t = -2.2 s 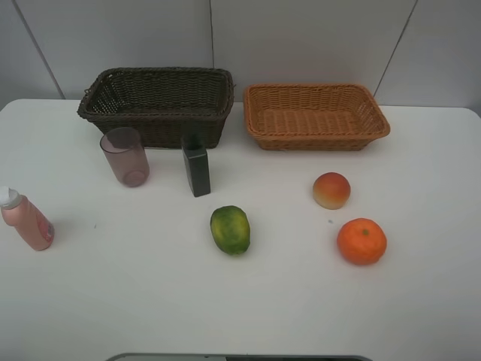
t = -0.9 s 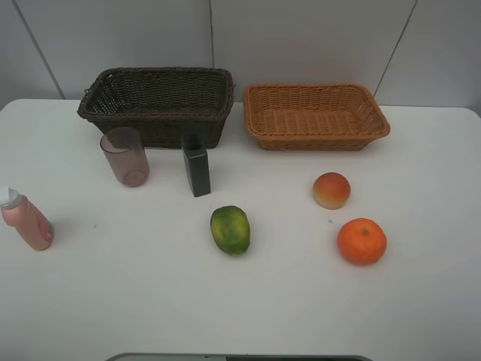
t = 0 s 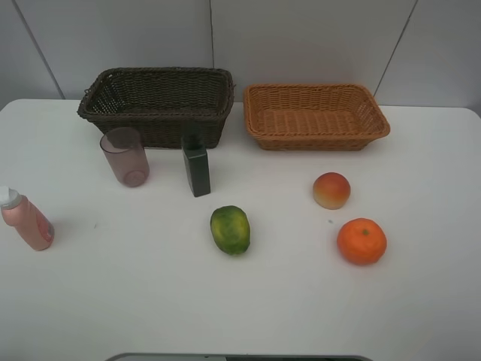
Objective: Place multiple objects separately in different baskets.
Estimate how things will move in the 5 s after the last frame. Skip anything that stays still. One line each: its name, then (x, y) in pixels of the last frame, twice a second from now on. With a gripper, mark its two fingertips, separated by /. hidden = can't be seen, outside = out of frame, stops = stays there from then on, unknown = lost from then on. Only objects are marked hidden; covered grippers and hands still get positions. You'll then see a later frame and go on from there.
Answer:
red-yellow peach: (331, 190) (331, 190) (331, 190) (331, 190) (332, 190) (332, 191) (333, 191) (333, 191) (333, 183) (335, 143) (337, 96)
right gripper: outside (464, 158)/(479, 152) (360, 167)/(422, 161) (320, 176)/(374, 172) (315, 182)/(365, 177) (314, 187)/(359, 181) (314, 192)/(354, 185) (313, 195)/(351, 187) (313, 187)/(352, 178) (314, 148)/(355, 138) (317, 99)/(358, 90)

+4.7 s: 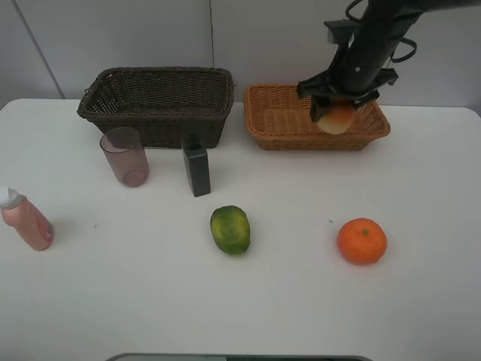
red-yellow peach: (336, 116) (338, 82) (334, 95) (330, 108) (325, 122) stops
right gripper: (314, 121)/(357, 110) (319, 83)/(359, 76) (325, 94)/(370, 88) (331, 105)/(381, 100) (337, 117)/(392, 111) (336, 175)/(397, 172) (334, 222)/(400, 222) (329, 239)/(392, 238) (325, 250)/(387, 250) (330, 254)/(381, 253) (331, 254)/(380, 253)

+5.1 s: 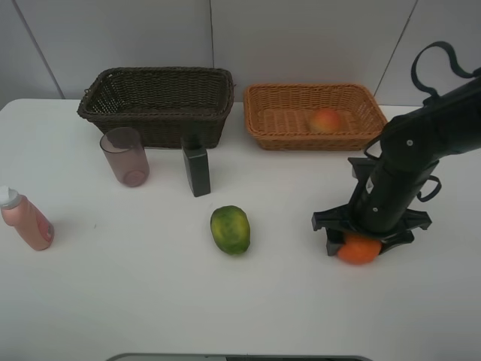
orange tangerine: (358, 242) (358, 241) (358, 212) (344, 149) (324, 107) (306, 107) (289, 106) (275, 104) (265, 103) (265, 103) hidden
right gripper: (331, 254)/(380, 253) (331, 253)/(380, 252) (330, 227)/(380, 221) (318, 163)/(365, 159) (301, 119)/(343, 117) (284, 119)/(322, 117) (275, 117)/(312, 114) (273, 113)/(315, 109) (270, 114)/(316, 107) (259, 141)/(310, 124) (227, 203)/(285, 178)

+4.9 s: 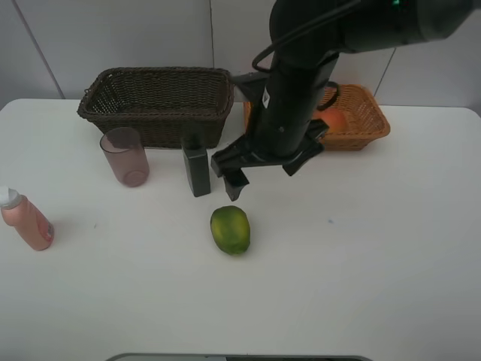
green mango: (230, 229) (230, 229) (230, 229) (230, 229) (230, 230) (230, 232) (232, 233) (232, 234) (235, 218) (251, 180) (275, 136)
right gripper: (234, 200)/(290, 174) (195, 218)/(260, 198) (195, 228)/(259, 211) (196, 237)/(257, 224) (203, 241)/(252, 230) (210, 243)/(249, 234) (211, 244)/(250, 235) (212, 244)/(251, 235) (215, 229)/(255, 217) (230, 193)/(270, 177) (253, 146)/(293, 132)

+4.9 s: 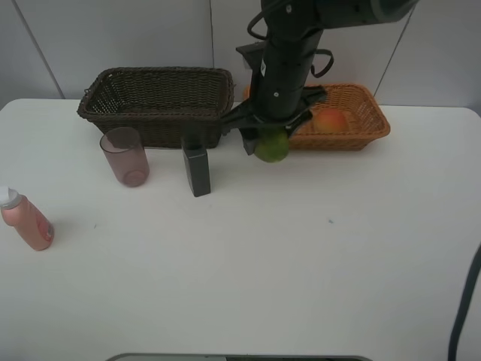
green mango: (271, 142) (294, 106) (292, 90) (291, 103) (290, 116) stops
right gripper: (250, 153)/(289, 138) (274, 109)/(312, 100) (274, 92)/(309, 86) (275, 101)/(310, 96) (276, 110)/(311, 106) (277, 111)/(323, 105) (275, 115)/(322, 103) (246, 129)/(301, 107) (295, 148)/(358, 128) outside outside

